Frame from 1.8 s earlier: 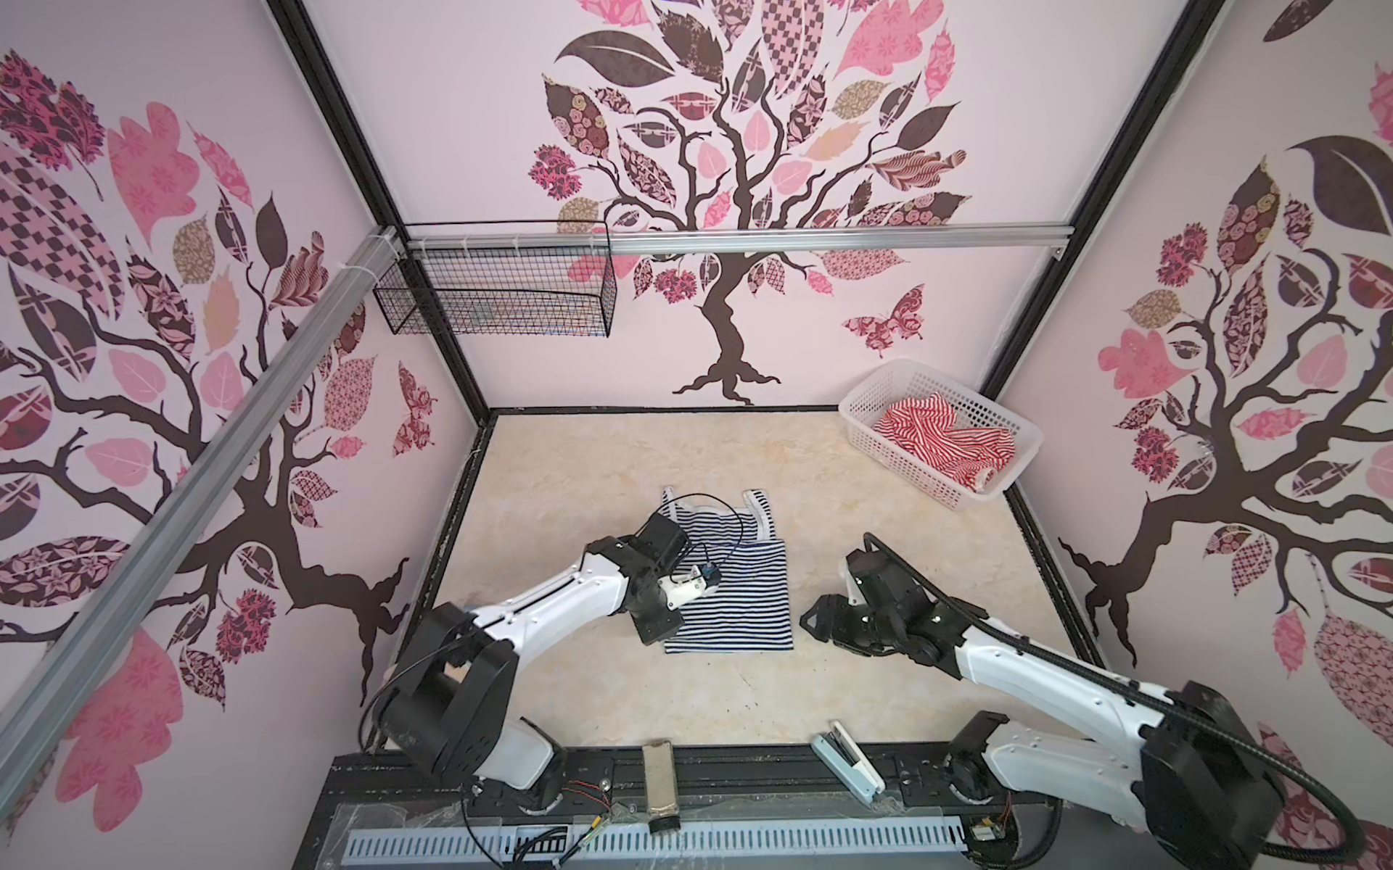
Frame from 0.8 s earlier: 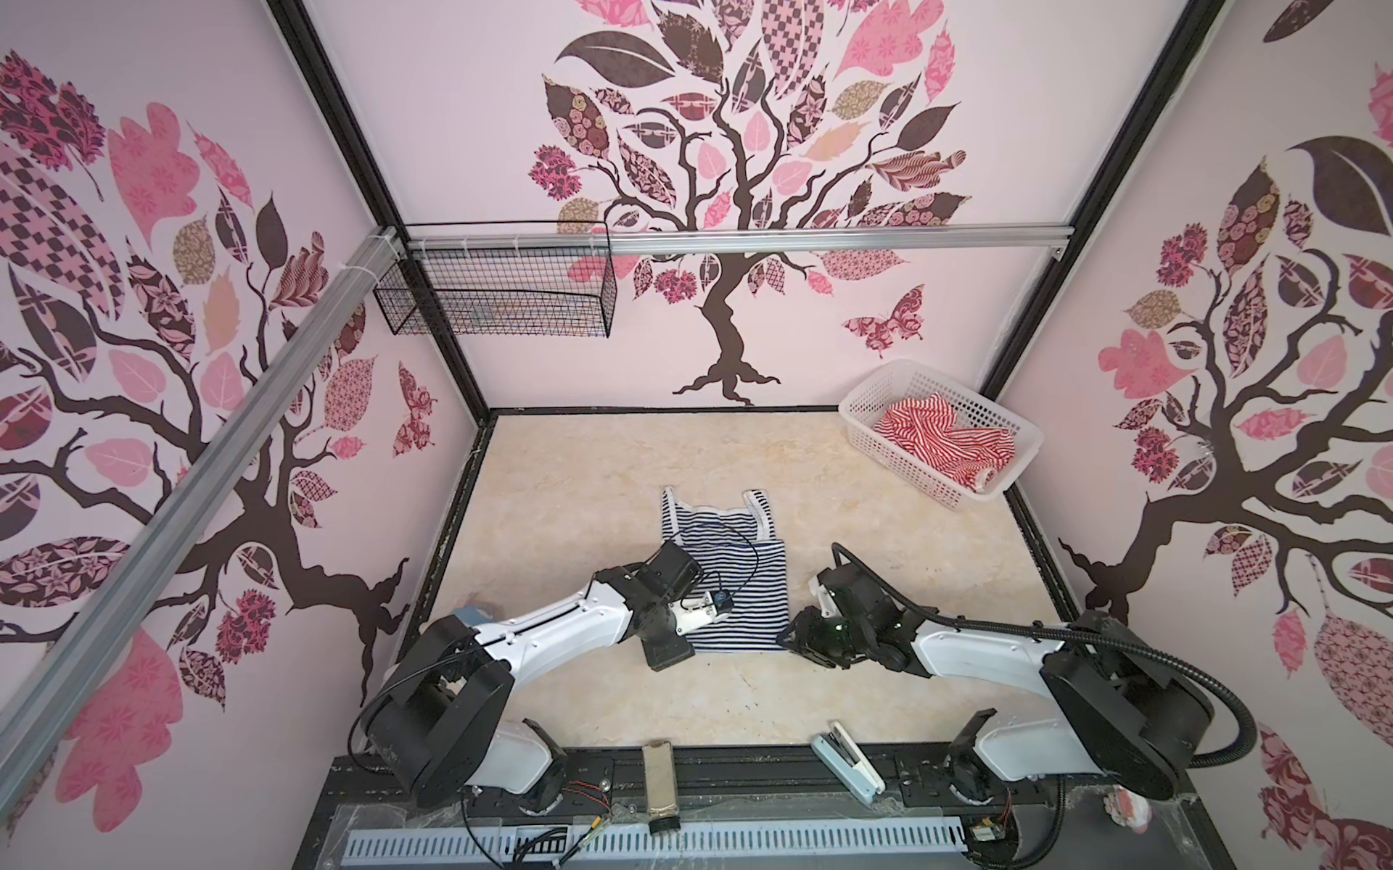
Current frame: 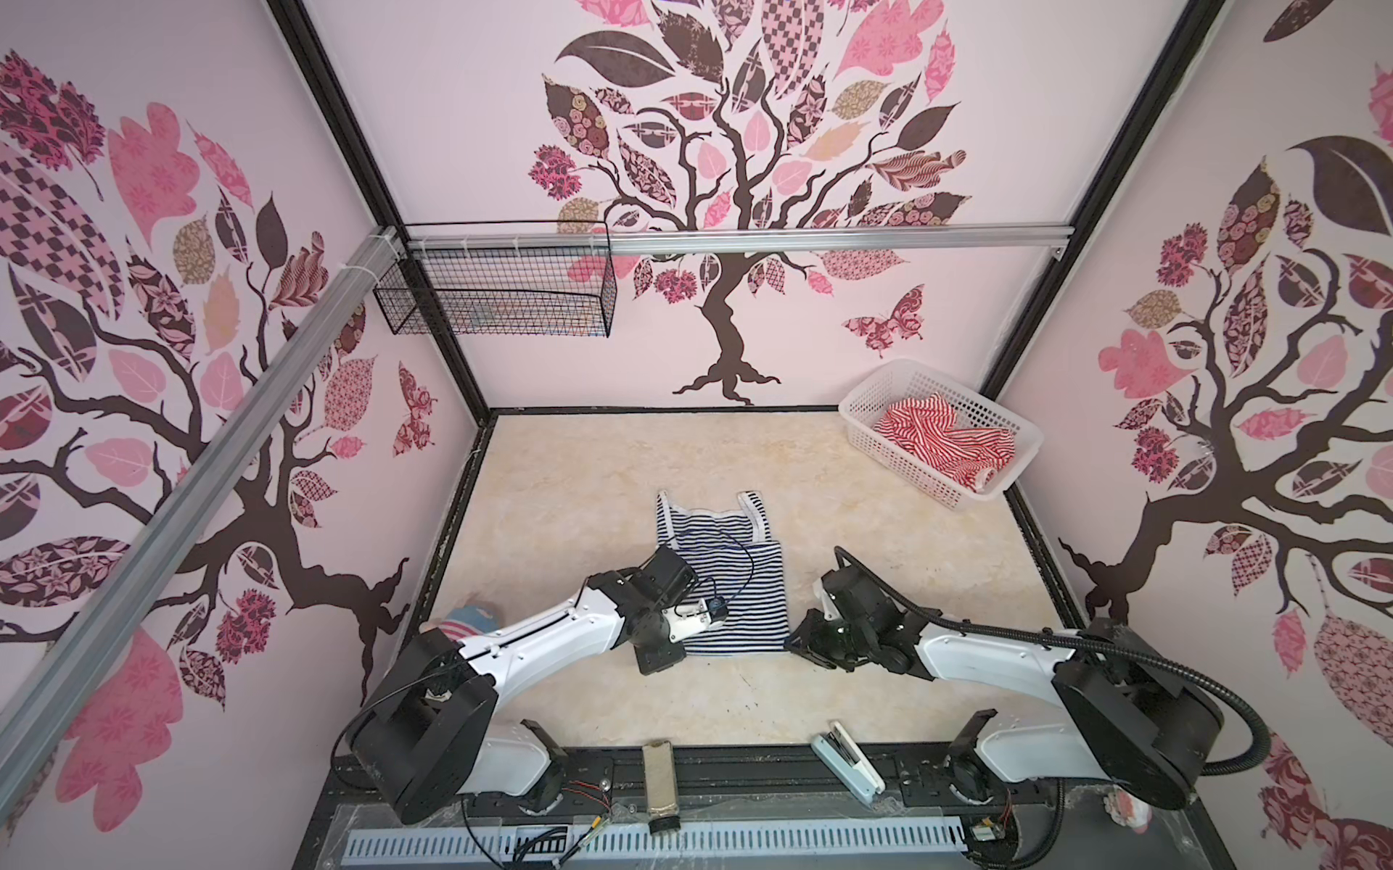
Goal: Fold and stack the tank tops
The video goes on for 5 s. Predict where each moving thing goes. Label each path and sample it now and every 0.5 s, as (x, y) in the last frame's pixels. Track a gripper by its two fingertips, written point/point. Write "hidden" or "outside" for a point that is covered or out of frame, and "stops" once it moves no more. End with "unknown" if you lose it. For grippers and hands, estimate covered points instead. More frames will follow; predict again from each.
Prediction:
navy striped tank top: (723, 581) (719, 582) (716, 583) (728, 609) (736, 624) (736, 623) (736, 622) (736, 623) (736, 624) (727, 609) (715, 588)
left gripper: (673, 657)/(664, 663) (673, 658)/(664, 664) (673, 659)/(664, 666) (688, 670)/(680, 676) (692, 671)/(686, 678) (682, 657)/(675, 665) (672, 643)/(664, 652) (669, 636)/(660, 645) (676, 639)/(667, 648) (674, 629)/(664, 638) (669, 615)/(659, 624)
right gripper: (786, 642)/(790, 648) (785, 641)/(789, 647) (784, 639)/(788, 646) (801, 614)/(806, 622) (801, 589)/(805, 598) (773, 568)/(778, 576) (746, 546)/(750, 555) (730, 536)/(734, 545) (731, 544)/(735, 553) (727, 537)/(733, 546) (724, 525)/(731, 534)

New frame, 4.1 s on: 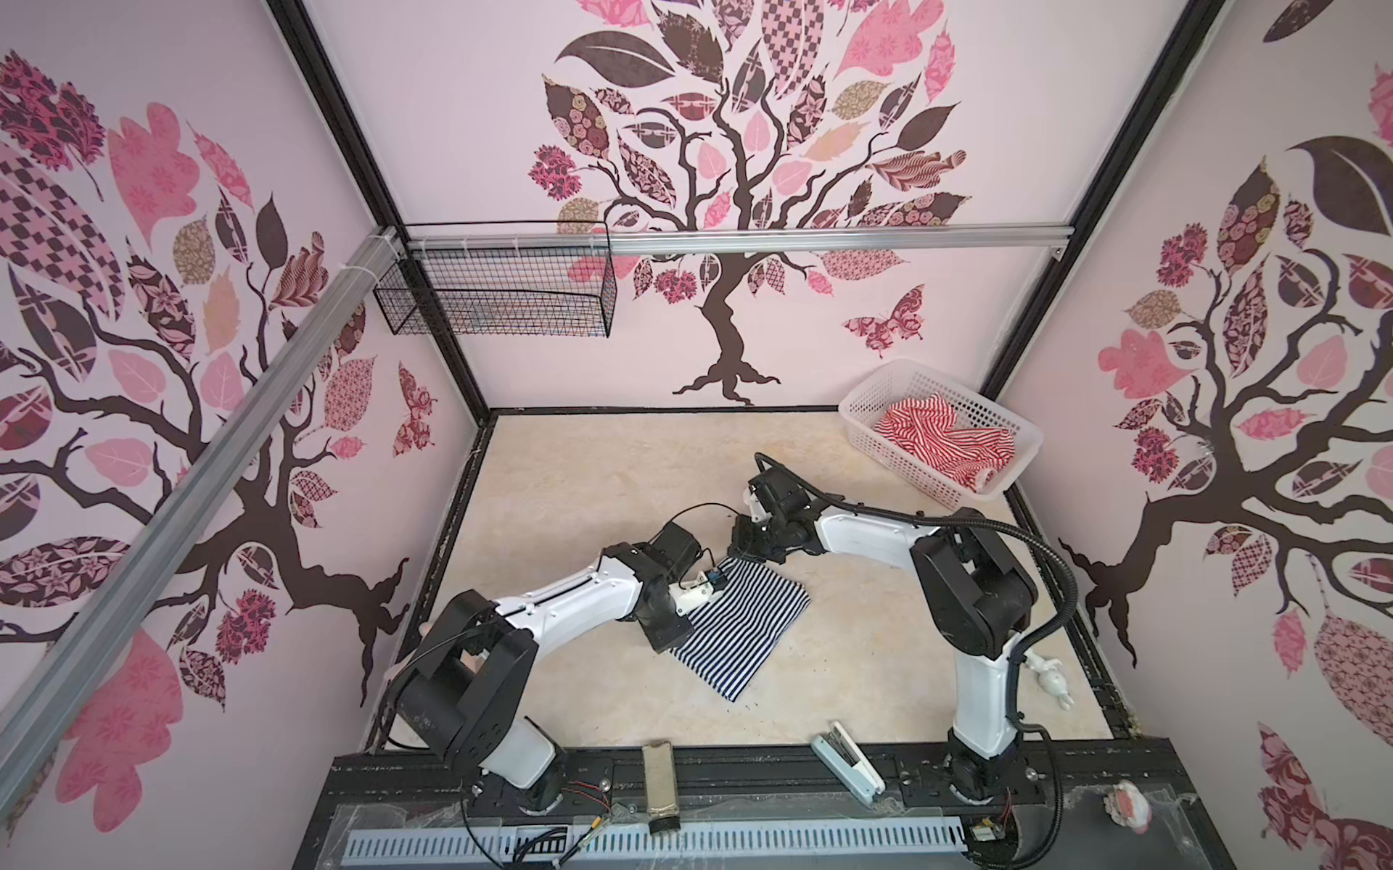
navy striped tank top: (736, 624) (724, 603) (712, 583) (700, 563) (692, 564) (684, 565) (682, 573) stops
left gripper: (677, 639)/(668, 648) (672, 625)/(663, 634) (668, 611)/(658, 620) (664, 597)/(653, 606) (661, 582)/(648, 592) (658, 567)/(643, 578) (676, 584)/(661, 595) (693, 590)/(678, 602) (709, 605)/(695, 616) (717, 629)/(704, 638) (694, 611)/(680, 621)
right gripper: (729, 546)/(736, 555) (726, 534)/(733, 543) (723, 522)/(730, 531) (720, 513)/(727, 522) (720, 540)/(728, 549) (720, 566)/(729, 577) (725, 585)/(736, 598) (727, 574)/(737, 587) (733, 560)/(741, 573) (736, 550)/(744, 563) (726, 559)/(736, 572)

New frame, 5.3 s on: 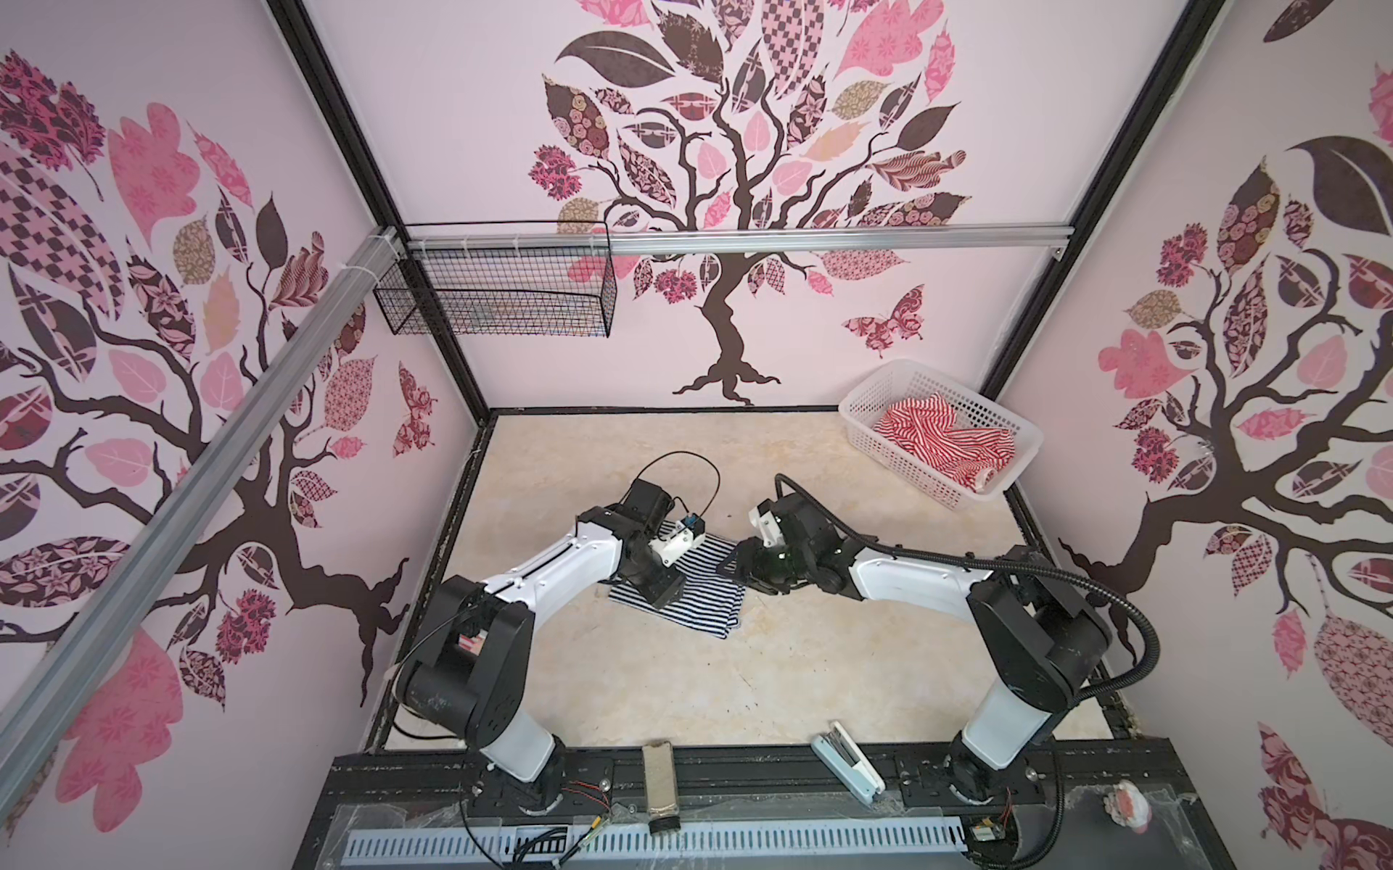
navy striped tank top: (683, 583) (642, 558) (600, 532) (581, 525) (570, 520) (555, 508) stops
red striped tank top: (945, 439) (945, 439) (945, 439) (945, 439) (945, 439) (945, 439) (943, 439) (940, 439) (949, 417) (933, 372) (800, 471)
left gripper: (677, 596)/(662, 607) (623, 566)/(609, 576) (570, 536)/(557, 545) (602, 533)/(587, 542) (638, 533)/(623, 542) (628, 524)/(613, 533) (634, 540)/(620, 552) (635, 562)/(623, 575) (637, 562)/(623, 575) (641, 558)/(625, 571) (647, 557)/(632, 572)
right gripper: (720, 565)/(731, 579) (689, 548)/(700, 562) (657, 531)/(668, 546) (742, 475)/(754, 490) (868, 432)/(881, 445) (919, 435)/(929, 446) (921, 435)/(933, 446) (929, 432)/(940, 442) (951, 406)/(959, 415) (954, 336)/(961, 345) (824, 420)/(832, 431)

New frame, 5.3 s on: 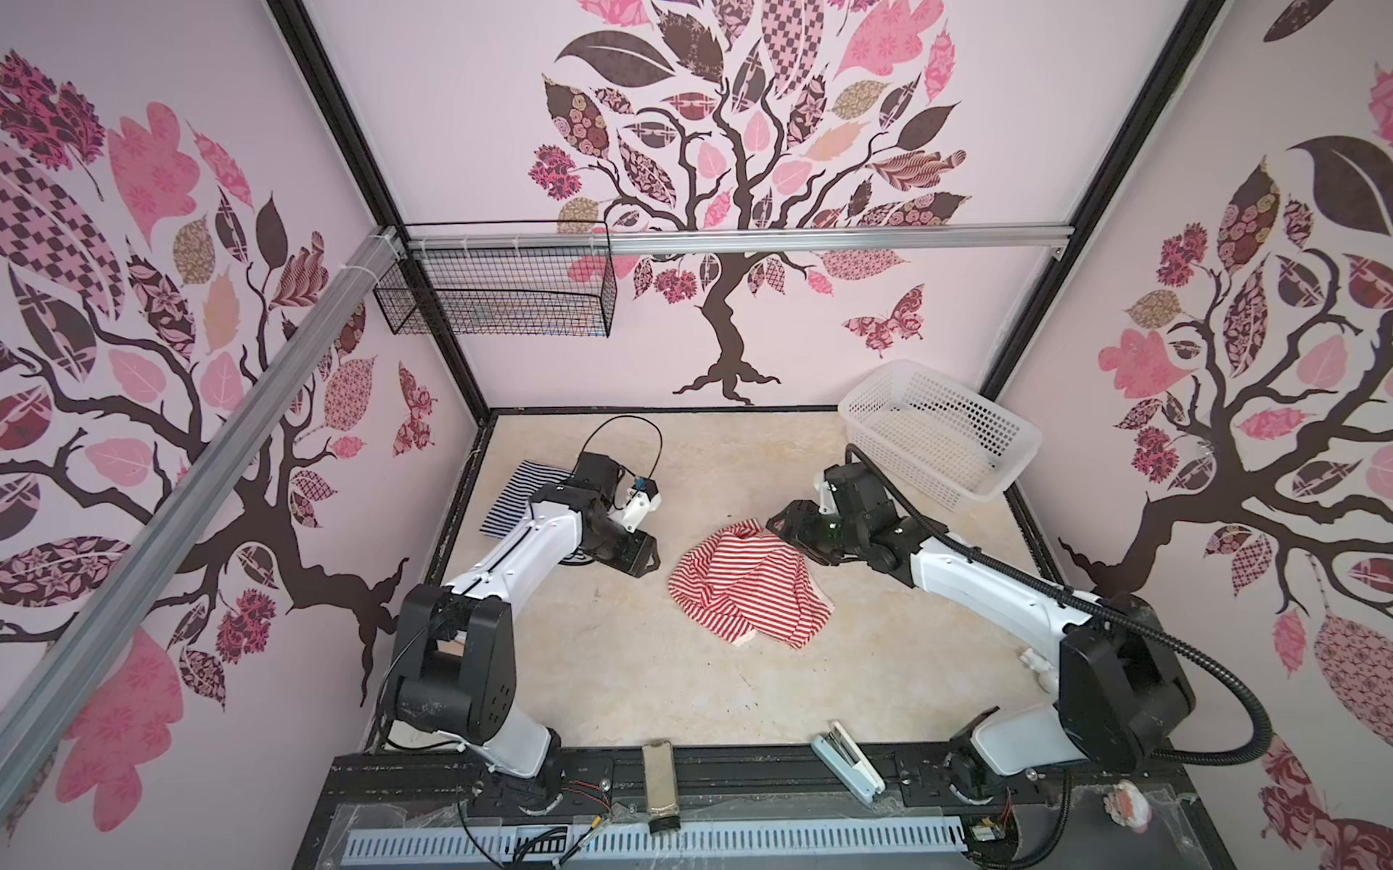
red striped tank top: (749, 585) (755, 570) (744, 544) (736, 532) (738, 529) (788, 544) (806, 546) (801, 549) stops
left gripper: (659, 563)/(644, 576) (691, 559)/(677, 570) (695, 532)/(683, 542) (715, 564)/(702, 575) (705, 571)/(692, 582) (691, 539)/(676, 552) (742, 600)/(725, 613) (714, 565)/(698, 579) (673, 509)/(657, 524) (690, 560)/(673, 576) (715, 602)/(697, 616)
right gripper: (768, 522)/(779, 535) (784, 536)/(793, 551) (803, 540)/(811, 554) (801, 538)/(808, 548) (803, 508)/(808, 517) (831, 490)/(835, 499) (843, 478)/(848, 487) (812, 510)/(821, 524) (753, 557)/(766, 574) (773, 524)/(788, 546) (829, 516)/(843, 539)

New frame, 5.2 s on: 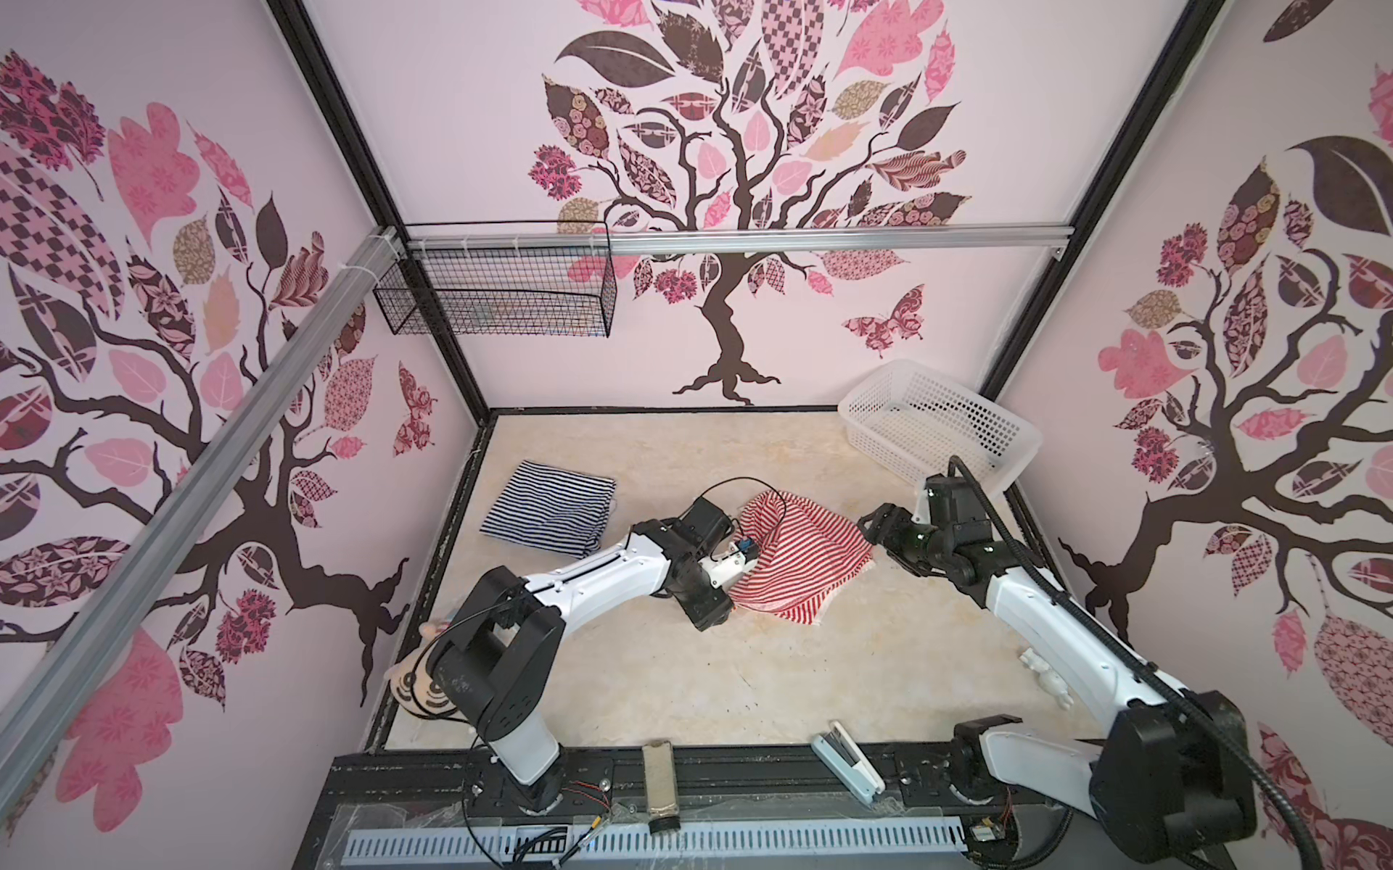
red striped tank top: (797, 555) (797, 555) (797, 555) (797, 555) (794, 551) (774, 529) (750, 510) (747, 529) (720, 496) (707, 352) (729, 501)
left gripper: (727, 616)/(710, 629) (734, 616)/(716, 626) (734, 607)/(718, 618) (731, 598)/(720, 607) (719, 571)/(713, 578) (671, 497)/(667, 504) (613, 438)/(610, 447) (588, 420)/(585, 428) (633, 374)/(631, 383) (564, 322)/(562, 331) (614, 558)/(611, 564)
right gripper: (860, 520)/(873, 542) (866, 518)/(879, 537) (871, 524)/(888, 546) (860, 524)/(875, 546) (866, 511)/(873, 520) (889, 458)/(893, 465) (916, 417)/(920, 426) (925, 415)/(929, 424) (829, 387)/(834, 396) (873, 352)/(877, 361) (847, 544)/(852, 551)

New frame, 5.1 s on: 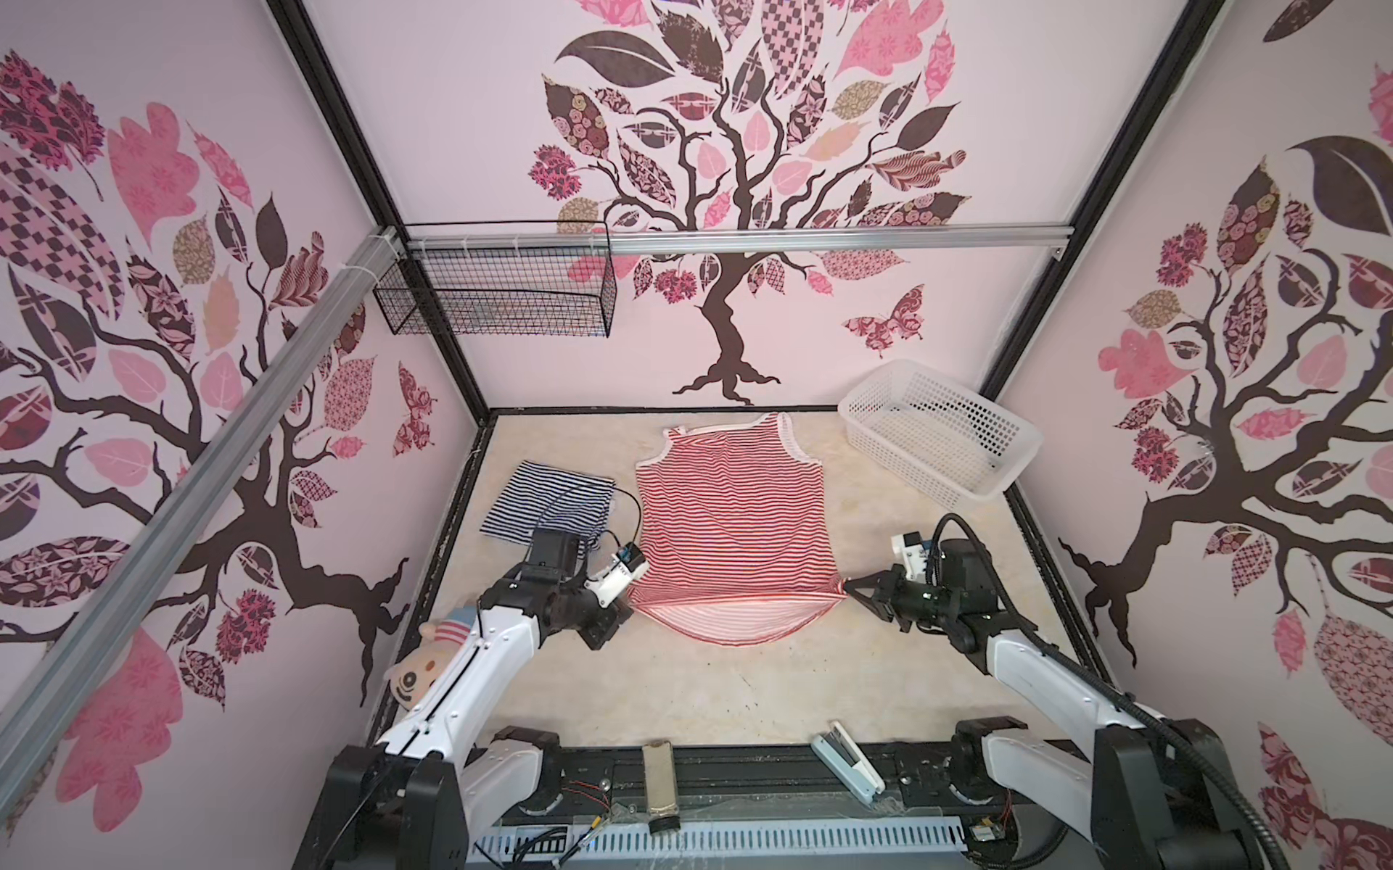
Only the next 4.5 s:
navy striped tank top: (548, 507) (548, 507) (548, 507) (548, 507) (548, 507) (548, 507) (548, 507) (548, 507) (529, 503) (519, 501)
red striped tank top: (734, 531) (735, 539) (738, 542) (747, 561) stops
left gripper: (625, 605)/(620, 611) (625, 626)/(620, 633) (623, 620)/(616, 629) (605, 666)/(583, 681) (651, 609)/(631, 620) (650, 659)/(634, 667) (643, 622)/(627, 632) (639, 523)/(622, 537) (602, 509)/(585, 523) (624, 491)/(606, 506)
right gripper: (842, 583)/(847, 589) (847, 595)/(851, 601) (851, 600)/(855, 607) (862, 613)/(877, 633) (842, 620)/(858, 637) (863, 631)/(872, 642) (860, 626)/(872, 642) (837, 617)/(854, 637) (818, 616)/(836, 635) (800, 628)/(818, 646)

